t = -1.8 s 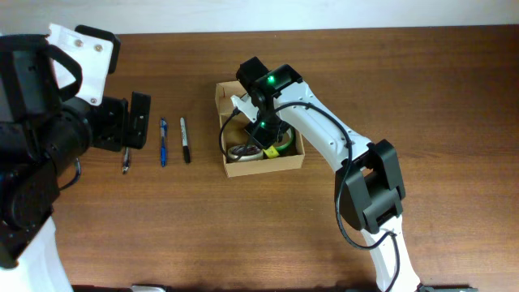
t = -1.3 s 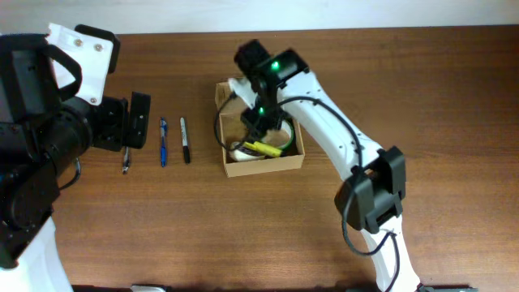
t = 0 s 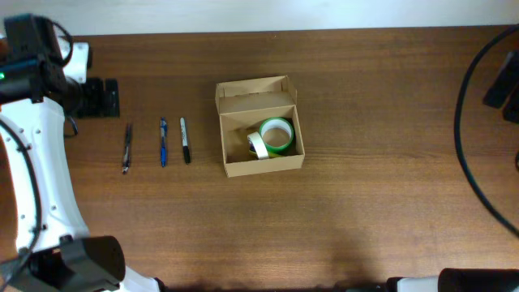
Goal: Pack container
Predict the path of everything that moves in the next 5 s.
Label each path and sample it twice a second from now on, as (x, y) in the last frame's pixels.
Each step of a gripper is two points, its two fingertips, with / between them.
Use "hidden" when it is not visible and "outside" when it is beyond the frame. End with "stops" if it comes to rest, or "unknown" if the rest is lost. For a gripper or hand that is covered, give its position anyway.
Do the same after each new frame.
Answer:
black pen: (126, 148) (126, 148) (126, 148) (126, 148) (126, 148) (126, 148) (128, 153) (140, 130) (201, 82) (267, 106) (257, 137)
robot's left gripper: (67, 108)/(117, 105) (97, 147)/(137, 143) (107, 150)/(142, 151) (112, 153)/(141, 152) (119, 149)/(134, 148) (126, 146)/(127, 146) (128, 148)/(128, 148) (123, 128)/(123, 128) (203, 77)/(203, 77) (284, 95)/(284, 95) (262, 143)/(262, 143)
robot's right gripper: (507, 60)/outside (475, 77)/outside (469, 79)/outside (463, 78)/outside (461, 78)/outside (461, 79)/outside (461, 79)/outside (459, 79)/outside (458, 78)/outside (464, 81)/outside (464, 82)/outside

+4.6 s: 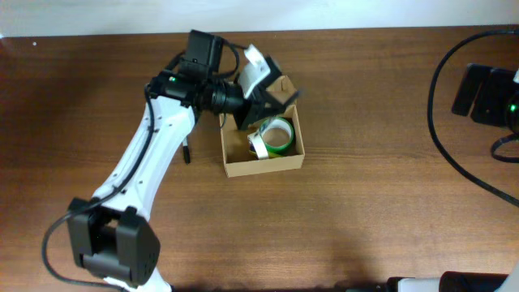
black pen: (278, 113) (252, 144) (248, 130) (258, 131) hidden (261, 122) (252, 124) stops
robot's left gripper: (283, 109)/(283, 109) (257, 143)/(257, 143) (250, 129)/(250, 129) (253, 134)/(253, 134) (269, 124)/(269, 124) (273, 107)/(274, 122) (256, 62)/(266, 76) (145, 75)/(156, 72) (157, 122)/(165, 119) (157, 132)/(168, 130) (162, 150)/(177, 147)
robot's right gripper: (465, 82)/outside (461, 82)/outside (452, 82)/(517, 93) (448, 83)/(513, 92) stops

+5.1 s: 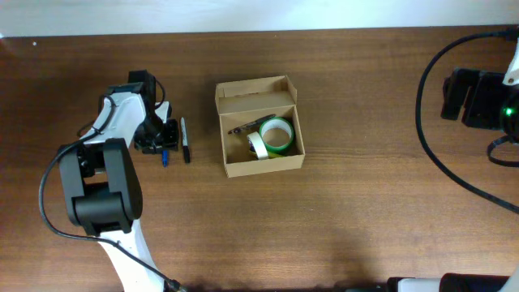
cardboard box: (259, 127) (259, 127) (259, 127) (259, 127) (259, 127) (259, 127) (268, 129) (279, 105) stops
green tape roll: (277, 135) (277, 135) (277, 135) (277, 135) (277, 135) (277, 135) (284, 140) (296, 110) stops
white tape roll: (258, 146) (258, 146) (258, 146) (258, 146) (258, 146) (258, 146) (269, 154) (280, 131) stops
black pen: (252, 124) (252, 124) (252, 124) (252, 124) (252, 124) (252, 124) (260, 128) (272, 103) stops
blue pen: (164, 142) (166, 141) (166, 141) (197, 65) (246, 94) (259, 127) (261, 134) (274, 106) stops
robot's left gripper: (163, 151)/(177, 149) (167, 149)/(168, 149) (168, 147)/(168, 147) (184, 63)/(184, 63) (243, 100)/(243, 101) (252, 132)/(252, 132) (252, 120)/(260, 143) (247, 64)/(266, 96) (181, 92)/(214, 94) (184, 135)/(209, 127) (187, 140)/(210, 130)

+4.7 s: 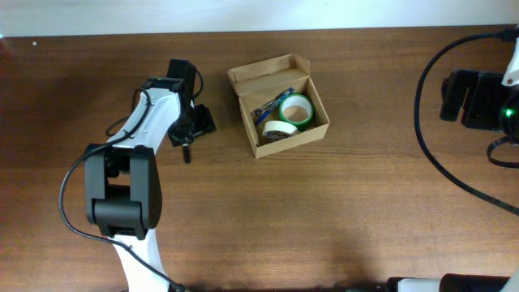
gray marker with black cap: (185, 140) (185, 140) (185, 140) (185, 140) (187, 137) hidden hidden hidden hidden (275, 107) (275, 107)
robot's left gripper: (187, 141)/(210, 132) (187, 140)/(209, 131) (177, 140)/(198, 132) (182, 141)/(192, 138) (187, 136)/(188, 136) (198, 55)/(199, 55) (272, 65)/(273, 66) (276, 98)/(276, 98) (269, 88)/(285, 120) (266, 49)/(292, 84) (212, 60)/(257, 85)
robot's right gripper: (444, 85)/(510, 91) (444, 85)/(509, 91) (444, 85)/(509, 91) (443, 85)/(509, 91) (443, 85)/(508, 91) (443, 85)/(508, 91) (443, 85)/(508, 91) (441, 85)/(506, 91) (439, 85)/(503, 91) (442, 87)/(500, 88) (450, 91)/(450, 91)

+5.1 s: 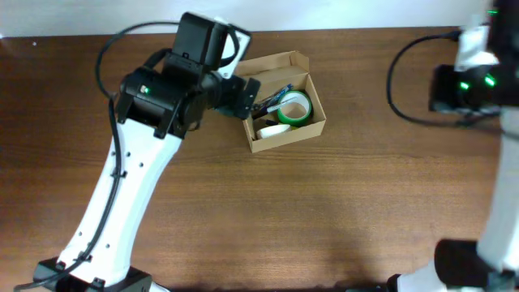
robot's left gripper: (202, 74)/(249, 93) (149, 109)/(197, 103) (147, 116)/(196, 108) (153, 116)/(201, 109) (155, 95)/(201, 87) (166, 120)/(203, 112) (181, 124)/(215, 116) (182, 122)/(216, 113) (184, 113)/(218, 104) stops
robot's right gripper: (437, 96)/(437, 96) (394, 104)/(394, 104) (354, 124)/(354, 124) (340, 123)/(340, 123) (347, 119)/(347, 119) (350, 116)/(350, 116) (350, 112)/(350, 112) (350, 95)/(350, 95) (337, 86)/(337, 86) (324, 101)/(324, 101) (323, 109)/(323, 109)

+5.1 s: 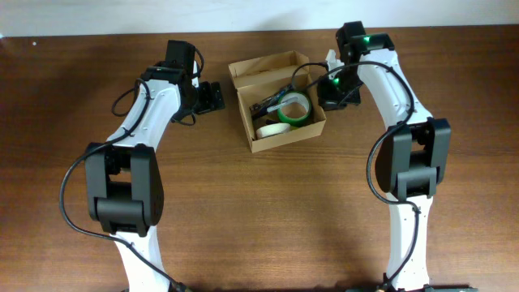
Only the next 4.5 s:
cardboard box: (277, 101) (268, 101) (265, 101) (266, 100) (268, 100) (270, 100) (276, 102) (283, 108) (284, 109) (279, 111)
green tape roll: (294, 108) (284, 112) (281, 114) (282, 114) (283, 114) (284, 114) (288, 119) (297, 127) stops
white tape roll: (273, 131) (257, 125) (252, 123) (252, 123) (253, 122) (253, 120) (256, 121) (264, 128) (267, 130) (264, 134)
black pen: (271, 98) (265, 97) (264, 97) (264, 96) (268, 96) (271, 96) (278, 99) (287, 106) (287, 107) (280, 108)
blue pen: (272, 100) (266, 100) (264, 99) (265, 99) (267, 99) (270, 98) (277, 100) (286, 108) (287, 109) (281, 111)
gray marker with black cap: (275, 107) (266, 107) (264, 106) (265, 106) (267, 105) (268, 105) (274, 107) (283, 114) (285, 116) (278, 118)
robot's left gripper: (188, 113)/(221, 103) (188, 113)/(221, 103) (189, 111)/(220, 103) (182, 100)/(209, 94) (213, 84)/(233, 79) (219, 77)/(238, 72) (229, 91)/(245, 86) (242, 102)/(255, 96) (244, 104)/(256, 99) (222, 102)/(238, 98)
robot's right gripper: (321, 110)/(321, 110) (306, 114)/(306, 114) (308, 115)/(311, 116) (335, 109)/(340, 110) (314, 105)/(318, 107) (313, 112)/(316, 113) (313, 113)/(316, 114) (317, 121)/(320, 122) (320, 123)/(321, 123) (313, 116)/(317, 117)

